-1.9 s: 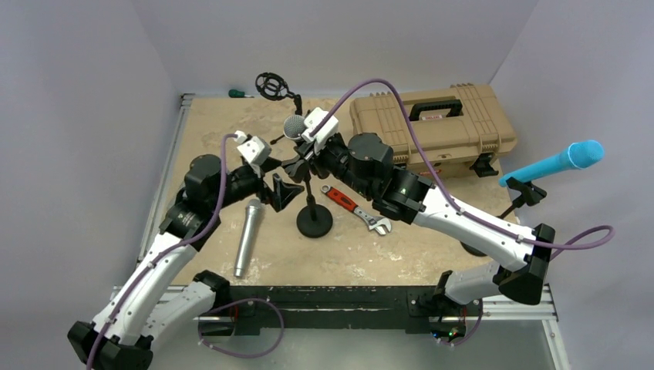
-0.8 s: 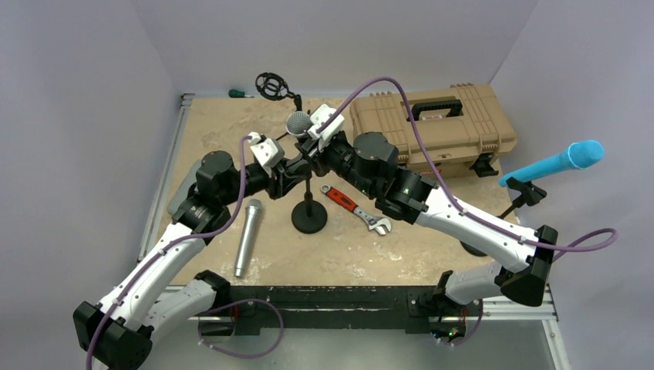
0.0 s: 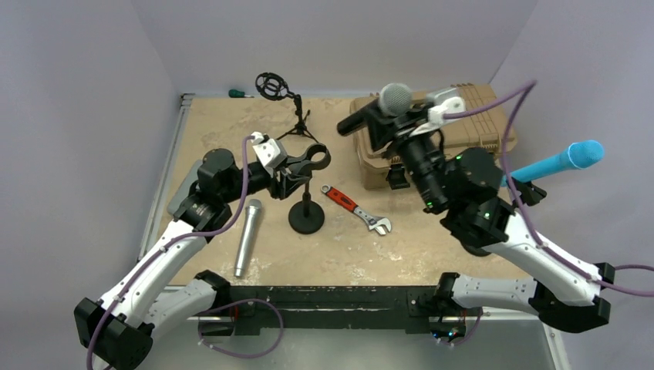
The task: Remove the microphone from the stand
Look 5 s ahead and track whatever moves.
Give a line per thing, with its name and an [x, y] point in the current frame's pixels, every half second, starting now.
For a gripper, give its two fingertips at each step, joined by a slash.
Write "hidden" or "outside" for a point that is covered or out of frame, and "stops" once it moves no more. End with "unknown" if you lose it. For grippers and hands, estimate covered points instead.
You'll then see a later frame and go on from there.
black microphone with silver head: [373, 110] [377, 121] [347, 220] [338, 245] [341, 241] [342, 240] [342, 240] [342, 240] [337, 242] [332, 244] [329, 245]
black round-base stand with ring clip: [308, 191] [299, 188] [292, 182] [291, 181] [291, 181] [291, 183] [290, 185] [290, 185] [290, 186] [289, 187] [290, 192]
robot's left gripper: [300, 162]/[309, 176] [289, 158]/[301, 171] [273, 151]/[287, 161] [272, 151]/[286, 161] [273, 152]/[287, 161] [273, 151]/[289, 162] [267, 139]/[292, 162] [224, 119]/[260, 134] [216, 127]/[253, 139] stops
robot's right gripper: [365, 107]/[378, 102] [370, 112]/[384, 108] [342, 224]/[350, 220] [326, 234]/[335, 231] [333, 227]/[342, 225] [326, 226]/[345, 221] [316, 215]/[343, 206] [290, 153]/[316, 149] [278, 146]/[303, 146] [277, 154]/[298, 153] [280, 165]/[295, 165]

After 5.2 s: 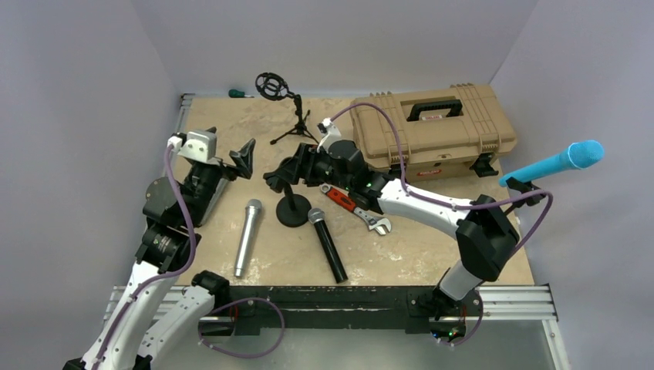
black round-base stand with ring clip: [290, 196] [290, 197] [292, 196] [292, 196] [292, 193] [284, 172] [254, 134] [247, 119] stops
robot's left gripper: [217, 127]/[253, 138] [237, 134]/[269, 142] [265, 151]/[293, 165] [280, 167]/[303, 186] [279, 170]/[293, 180] [275, 155]/[286, 162] [240, 115]/[253, 117] [232, 103]/[244, 103] [222, 94]/[254, 89] [246, 111]/[273, 109] [260, 108]/[283, 109]
robot's right gripper: [279, 173]/[295, 173] [283, 173]/[308, 167] [310, 162]/[336, 153] [346, 180]/[371, 170] [358, 188]/[383, 180] [367, 187]/[392, 180] [376, 187]/[400, 182] [386, 189]/[409, 186] [374, 187]/[400, 186] [390, 182]/[421, 190] [437, 162]/[466, 184]

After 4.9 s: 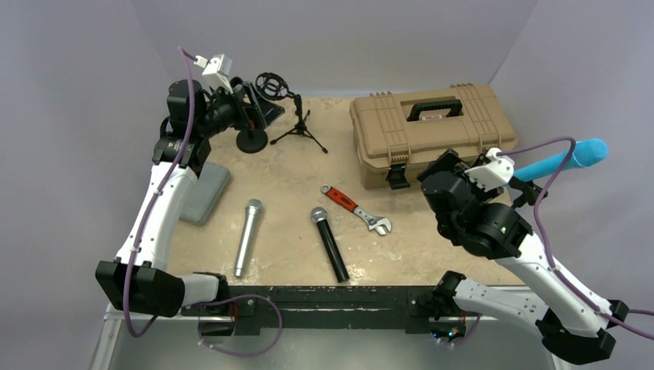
blue microphone: [559, 163] [555, 164] [555, 164] [555, 164] [556, 163] [562, 162] [564, 162] [558, 162] [561, 160] [554, 158] [526, 144]
black round-base stand with spring clamp: [500, 217] [500, 217] [500, 217] [500, 217] [500, 217] [502, 216] [502, 216] [501, 216] [502, 215] [499, 213] [480, 202]
robot's left gripper: [259, 108]/[283, 109] [260, 107]/[283, 109] [262, 109]/[285, 109] [264, 109]/[286, 110] [265, 110]/[287, 110] [267, 112]/[289, 112] [270, 112]/[290, 111] stops
robot's right gripper: [433, 162]/[462, 183] [448, 145]/[481, 166] [503, 138]/[534, 165] [479, 137]/[514, 162] [489, 135]/[519, 162] [513, 134]/[537, 166] [521, 134]/[547, 167] [531, 138]/[558, 171] [541, 132]/[564, 165] [552, 140]/[561, 156] [531, 129]/[543, 138]

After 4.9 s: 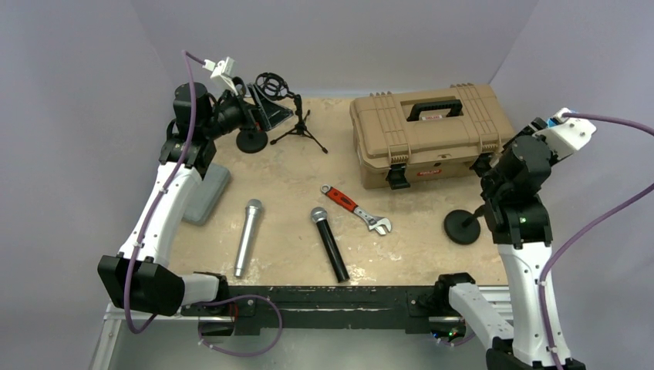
black microphone with silver head: [329, 245] [329, 245] [329, 245] [331, 245] [336, 243] [344, 241] stops
blue microphone: [532, 146] [478, 126] [392, 135] [318, 146] [288, 163] [308, 170] [329, 166] [339, 165] [345, 165] stops
black round-base stand with spring clamp: [485, 203] [445, 193] [373, 203] [315, 212] [301, 217] [307, 218] [314, 217] [319, 218] stops
robot's left gripper: [272, 112]/[292, 111] [272, 112]/[292, 111] [281, 119]/[301, 120] [221, 129]/[253, 134] [232, 156]/[262, 158] [242, 151]/[269, 155] [250, 146]/[276, 149] [286, 158]/[302, 173] [306, 168]/[315, 194] [323, 175]/[322, 198] [327, 189]/[324, 208]
robot's right gripper: [538, 134]/[549, 143] [467, 115]/[480, 115] [378, 129]/[385, 121] [290, 148]/[294, 138] [268, 179]/[267, 166] [291, 183]/[300, 152] [314, 176]/[336, 159] [320, 178]/[338, 169] [328, 179]/[337, 172] stops

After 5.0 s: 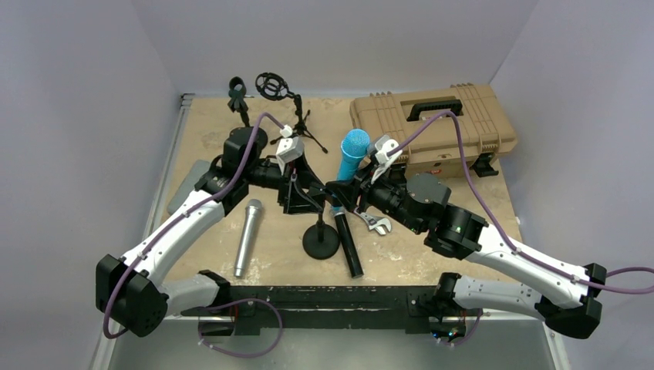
blue microphone: [347, 169] [347, 169] [347, 169] [353, 166] [354, 166] [396, 171] [370, 205] [338, 215] [327, 232] [325, 245] [328, 246]
black round-base stand with spring clamp: [320, 222] [320, 222] [320, 222] [321, 222] [322, 222] [323, 222] [320, 217] [301, 200] [295, 187] [289, 181] [283, 180]
robot's left gripper: [326, 190]/[324, 209] [325, 192]/[323, 207] [325, 192]/[324, 204] [324, 192]/[322, 205] [323, 186]/[323, 201] [323, 185]/[323, 201] [321, 185]/[322, 190] [292, 168]/[298, 177] [274, 149]/[284, 154] [267, 149]/[278, 154] [267, 149]/[277, 154]
robot's right gripper: [328, 182]/[336, 175] [329, 182]/[337, 175] [329, 182]/[337, 175] [332, 180]/[340, 173] [336, 179]/[344, 173] [370, 180]/[379, 176] [359, 217]/[368, 215] [329, 227]/[338, 224] [324, 248]/[332, 244] [316, 249]/[330, 244] [309, 234]/[332, 225]

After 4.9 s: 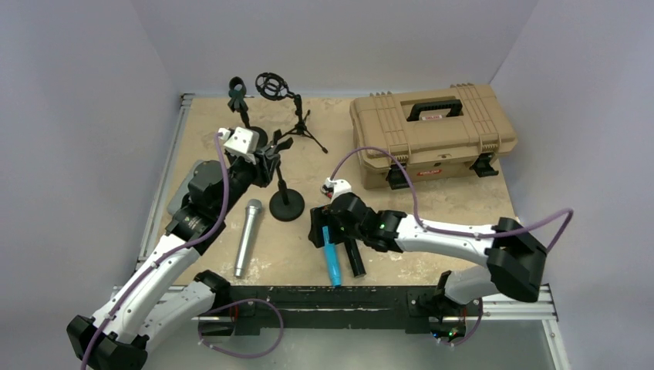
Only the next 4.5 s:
robot's left gripper: [266, 149]/[277, 154] [260, 143]/[289, 156] [240, 131]/[264, 128] [255, 143]/[267, 137] [261, 148]/[269, 143] [262, 151]/[267, 149] [265, 170]/[269, 167] [253, 158]/[263, 154] [239, 118]/[256, 131] [194, 118]/[222, 141]
robot's right gripper: [310, 237]/[332, 229] [319, 211]/[344, 201] [326, 214]/[351, 204] [330, 214]/[355, 204] [329, 215]/[354, 205] [329, 216]/[354, 206] [329, 219]/[354, 209] [336, 212]/[363, 203] [394, 159]/[426, 158] [470, 137]/[498, 141]

